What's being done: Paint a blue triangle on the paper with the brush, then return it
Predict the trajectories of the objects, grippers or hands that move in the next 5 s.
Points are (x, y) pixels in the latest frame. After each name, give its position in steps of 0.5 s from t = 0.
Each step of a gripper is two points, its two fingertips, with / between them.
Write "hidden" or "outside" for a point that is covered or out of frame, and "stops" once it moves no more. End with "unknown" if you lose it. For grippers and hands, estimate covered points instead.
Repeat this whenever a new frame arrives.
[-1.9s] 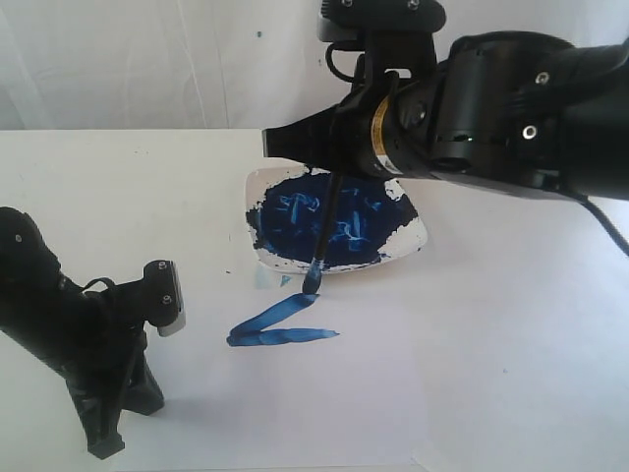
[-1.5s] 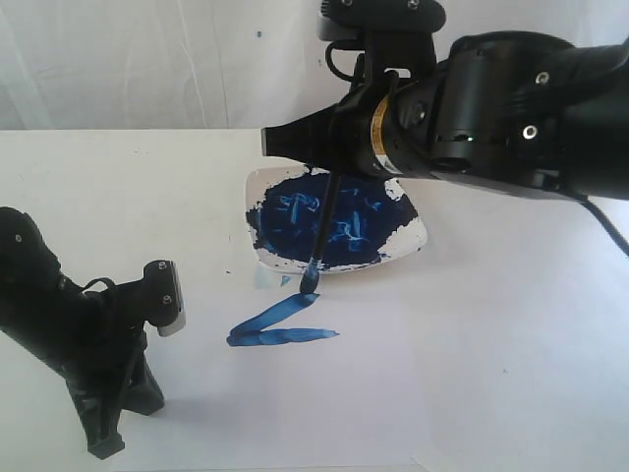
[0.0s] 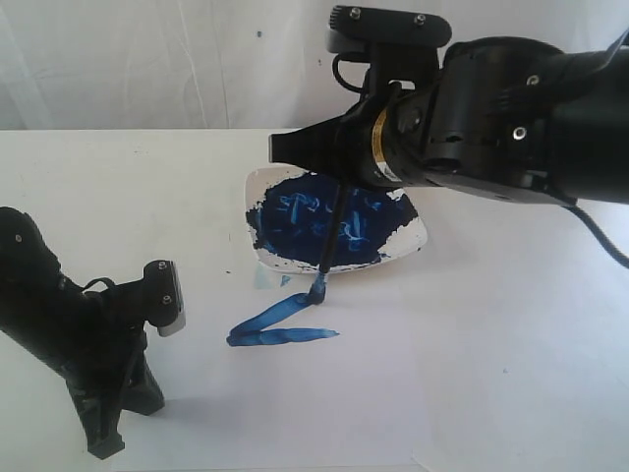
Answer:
black paintbrush: (336, 225) (347, 227) (356, 231) (341, 223) (327, 218) (336, 225) (354, 230) (375, 238) (391, 244) (376, 236) (346, 229)
robot's right gripper: (335, 154)/(348, 154) (344, 163)/(357, 163) (358, 158)/(371, 158) (362, 156)/(375, 155) (328, 140)/(341, 139) (336, 153)/(348, 152) (350, 166)/(363, 166) (374, 166)/(388, 166) (391, 176)/(405, 175) (402, 170)/(416, 169) (335, 157)/(349, 156)

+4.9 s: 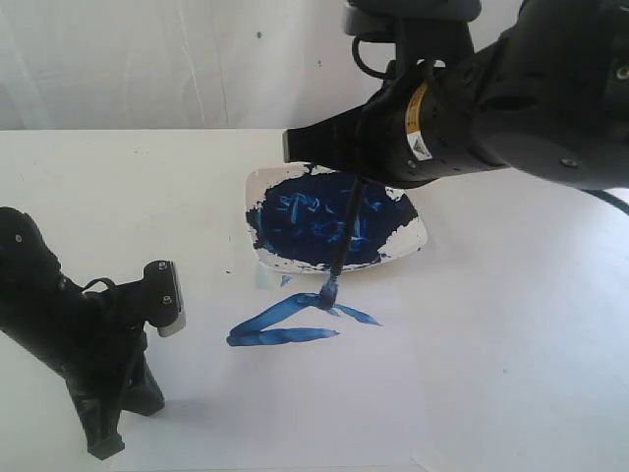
black paintbrush: (350, 225) (331, 242) (338, 249) (345, 257) (356, 261) (387, 254) (384, 218) (423, 198) (445, 197) (408, 219) (331, 136)
robot's left gripper: (184, 333)/(185, 337) (184, 333)/(185, 337) (184, 333)/(185, 337) (184, 333)/(185, 337) (184, 333)/(185, 337) (184, 333)/(185, 337) (184, 334)/(185, 337) (191, 335)/(193, 338) (185, 291)/(187, 294) outside outside
robot's right gripper: (346, 154)/(360, 153) (330, 165)/(344, 163) (334, 168)/(347, 166) (334, 188)/(348, 185) (346, 187)/(359, 184) (373, 182)/(386, 178) (375, 145)/(389, 142) (376, 133)/(391, 130) (469, 107)/(486, 105) (429, 156)/(445, 158) (342, 61)/(358, 61)

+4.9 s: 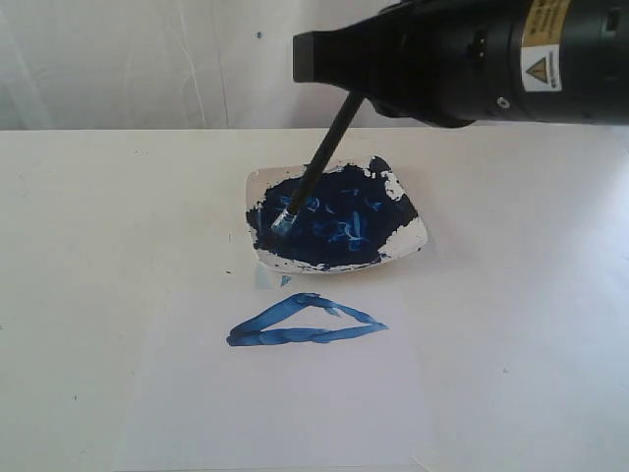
black paintbrush: (324, 153) (359, 67) (376, 28) (381, 34) (380, 41) (375, 57) (384, 112) (393, 155) (397, 176) (400, 193) (400, 193)
robot's right gripper: (344, 64)/(360, 64) outside outside outside outside (439, 3)/(444, 13) (438, 83)/(441, 93) (440, 152)/(442, 161) (439, 171)/(440, 179) (438, 159)/(445, 197) (441, 152)/(443, 186)

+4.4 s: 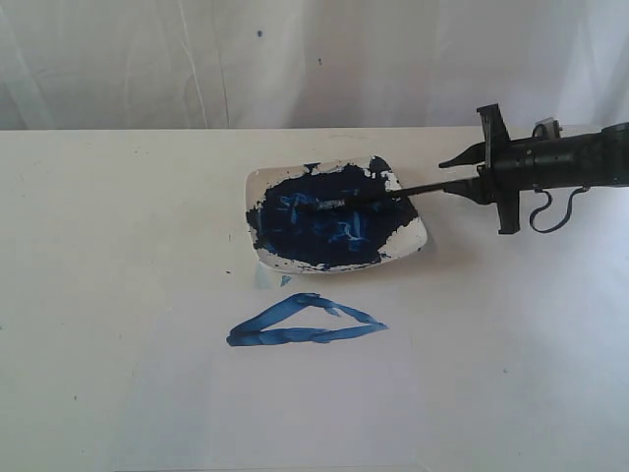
robot's right gripper: (440, 165)/(445, 192) (442, 152)/(446, 193) (464, 100)/(464, 100) outside outside outside outside outside outside outside outside

